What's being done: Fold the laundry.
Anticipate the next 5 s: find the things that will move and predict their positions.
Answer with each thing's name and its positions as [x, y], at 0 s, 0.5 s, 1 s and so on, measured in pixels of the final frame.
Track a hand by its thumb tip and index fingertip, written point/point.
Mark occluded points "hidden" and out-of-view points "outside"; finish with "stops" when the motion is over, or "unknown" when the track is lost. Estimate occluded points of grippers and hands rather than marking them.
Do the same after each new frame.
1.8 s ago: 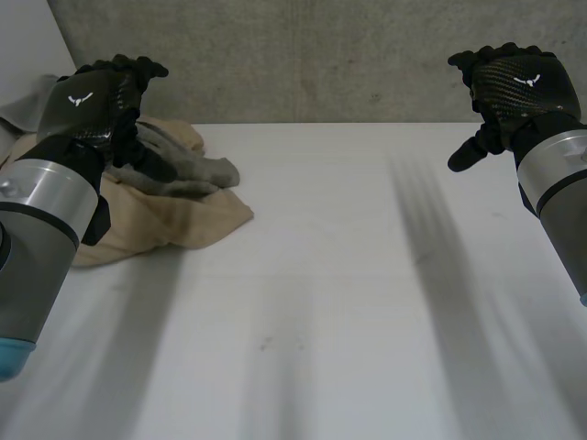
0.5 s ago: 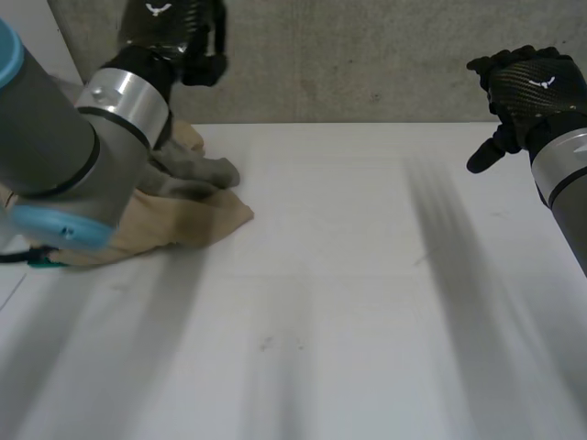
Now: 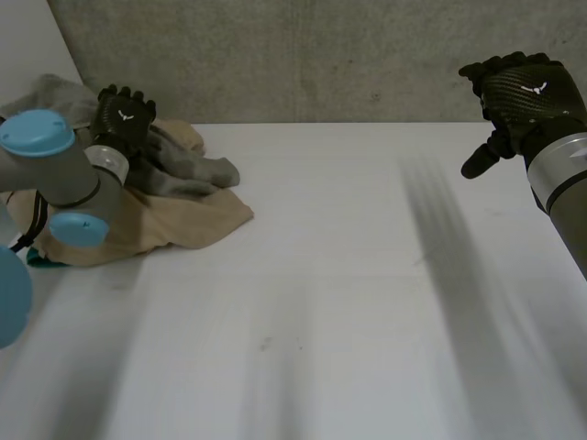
grey towel: [124, 142] [154, 119] [394, 261] [374, 277] [353, 293] [353, 293] [353, 293] [380, 293] [382, 282] [379, 275] [373, 267]
tan shorts: [115, 190] [115, 190] [115, 190] [115, 190] [115, 190] [92, 169] [98, 181] [101, 185] stops
left robot hand: [147, 158]/[152, 108] [165, 90]/[168, 60] [349, 236]/[363, 181] [275, 228]/[292, 182] [202, 220]/[220, 183] [80, 144]/[84, 118] [81, 128]/[83, 94] [230, 219]/[259, 153] [258, 204]/[276, 149] [282, 216]/[294, 173] [289, 226]/[297, 190]
right robot hand: [466, 173]/[461, 71] [466, 175]/[461, 74] [481, 174]/[475, 75] [432, 235]/[421, 168] [383, 295]/[368, 261] [383, 294]/[366, 257] [386, 292]/[368, 256] [408, 243]/[386, 199] [426, 206]/[405, 165] [421, 176]/[402, 134] [418, 162]/[400, 121]

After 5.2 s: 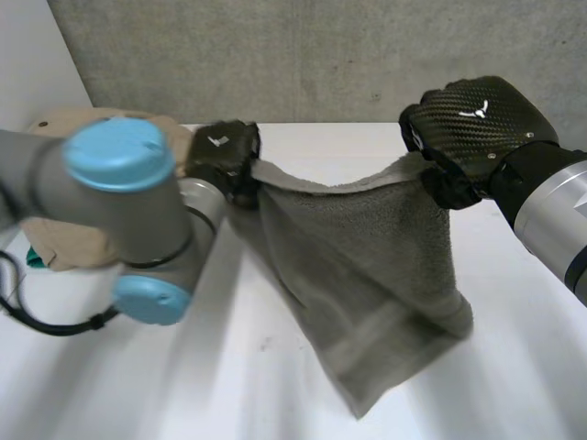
grey towel: [362, 261] [298, 298] [295, 281] [293, 261] [330, 307] [339, 82] [339, 125] [339, 168] [343, 192] [359, 142] [366, 123]
left robot hand: [249, 200]/[256, 167] [220, 261]/[238, 215] [216, 229]/[231, 181] [191, 209]/[205, 172] [182, 278]/[193, 254] outside outside outside [170, 214]/[184, 175] [178, 108]/[187, 76] [187, 73]/[195, 44]
right robot hand: [429, 183]/[410, 147] [387, 307]/[349, 239] [423, 291]/[369, 225] [438, 215]/[421, 190] [504, 247]/[474, 213] [552, 18]/[546, 0] [534, 99]/[525, 79] [516, 179]/[504, 157] [502, 243]/[488, 220] outside outside

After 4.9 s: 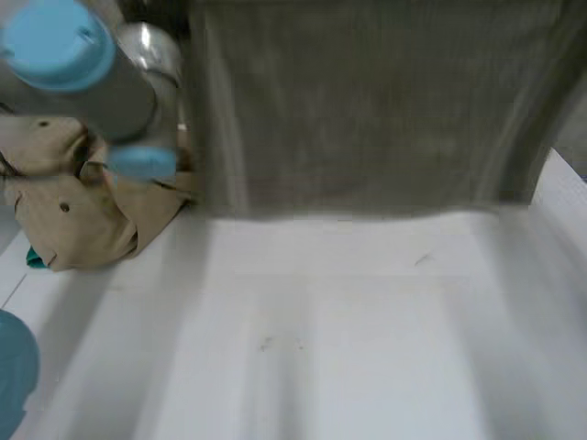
grey towel: [371, 105] [354, 168] [362, 255] [367, 248] [367, 242] [381, 245] [405, 251] [382, 256] [361, 257] [332, 258] [332, 258]
left robot hand: [183, 32]/[190, 5] [198, 179]/[210, 146] [169, 316]/[194, 276] [201, 239]/[214, 209] [224, 200]/[239, 159] [229, 240]/[249, 173] [220, 261]/[243, 176] [223, 259]/[247, 171] [234, 261]/[260, 170] [240, 251]/[265, 157] [307, 240]/[326, 156]
right robot hand: outside [507, 203]/[491, 176] [553, 285]/[534, 260] [524, 236]/[509, 210] [519, 223]/[497, 163] [554, 246]/[538, 200] [550, 213]/[534, 178] [453, 226]/[421, 170] [424, 251]/[394, 200] [346, 252]/[321, 209] [384, 250]/[368, 173]

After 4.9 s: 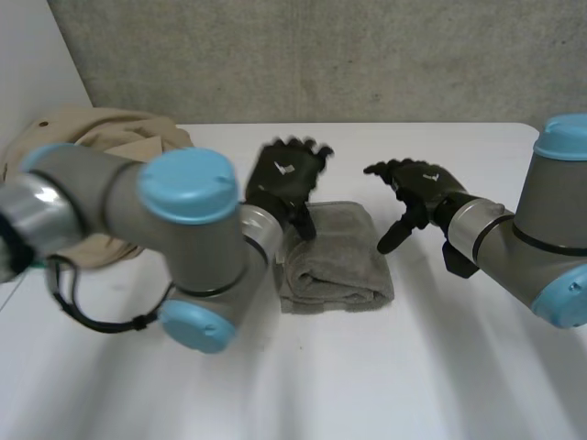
grey towel: [332, 258] [332, 258] [330, 257] [379, 239] [445, 219] [466, 214] [473, 210] [491, 204] [532, 195] [549, 192] [550, 194]
left robot hand: [309, 236]/[328, 151] [288, 271]/[306, 191] [287, 277]/[316, 192] [300, 270]/[338, 179] [331, 261]/[376, 163] [342, 278]/[389, 180] [338, 295]/[384, 199] [339, 300]/[386, 204] [350, 301]/[401, 200] [351, 273]/[401, 163] [346, 226]/[391, 104]
right robot hand: [382, 247]/[367, 170] [394, 265]/[373, 194] [369, 294]/[358, 229] [420, 246]/[414, 202] [525, 186]/[523, 158] [542, 191]/[537, 143] [529, 203]/[523, 155] [535, 203]/[530, 175] outside outside outside

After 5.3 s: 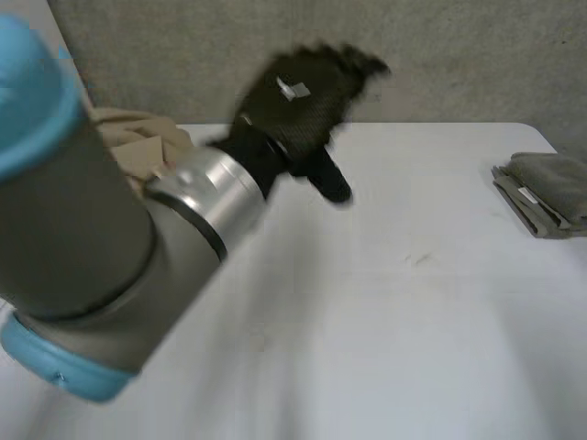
tan shorts: [101, 185] [104, 186] [179, 211] [255, 237] [300, 250] [279, 217] [275, 214] [316, 269] [316, 259] [327, 209] [337, 148]
left robot hand: [343, 198]/[385, 69] [121, 188]/[138, 142] [169, 249]/[190, 194] [216, 309]/[242, 246] [234, 317]/[257, 260] [258, 216]/[280, 157] [303, 172]/[334, 80] [263, 260]/[291, 173] [233, 315]/[256, 258] [221, 213]/[238, 166] [216, 83]/[226, 43]
right robot hand: outside [439, 248]/[398, 165] [433, 270]/[390, 185] [427, 291]/[383, 204] [427, 303]/[382, 217] [440, 295]/[400, 210] [458, 277]/[418, 192] [460, 273]/[417, 205] [445, 288]/[415, 254] [461, 195]/[437, 164] [477, 78]/[459, 39]

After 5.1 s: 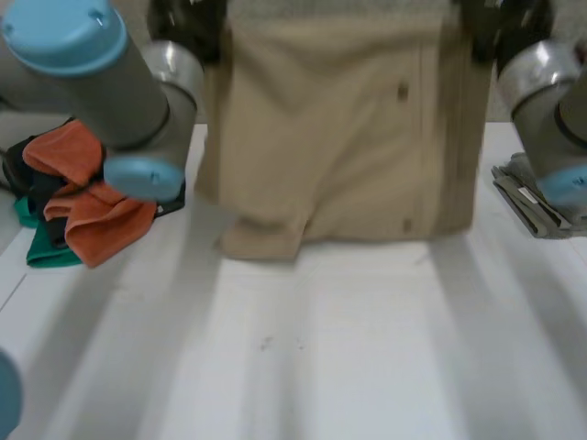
tan shorts: [339, 136] [313, 99] [338, 250] [347, 299] [350, 246] [344, 245] [369, 253] [367, 262] [342, 267] [343, 272] [343, 272]
left robot hand: [215, 57]/[224, 18] outside [240, 326]/[265, 286] [258, 351]/[281, 321] [292, 172]/[308, 136] [285, 192]/[309, 129] [266, 207]/[295, 124] [269, 198]/[296, 108] [285, 210]/[309, 121] [299, 285]/[321, 211] [307, 237]/[343, 148]
right robot hand: [481, 55]/[463, 14] outside [458, 305]/[427, 270] [497, 326]/[462, 292] [470, 222]/[448, 177] [465, 264]/[442, 201] [497, 258]/[475, 212] [456, 226]/[432, 167] [379, 235]/[349, 148] [401, 278]/[371, 209] [423, 245]/[389, 161]

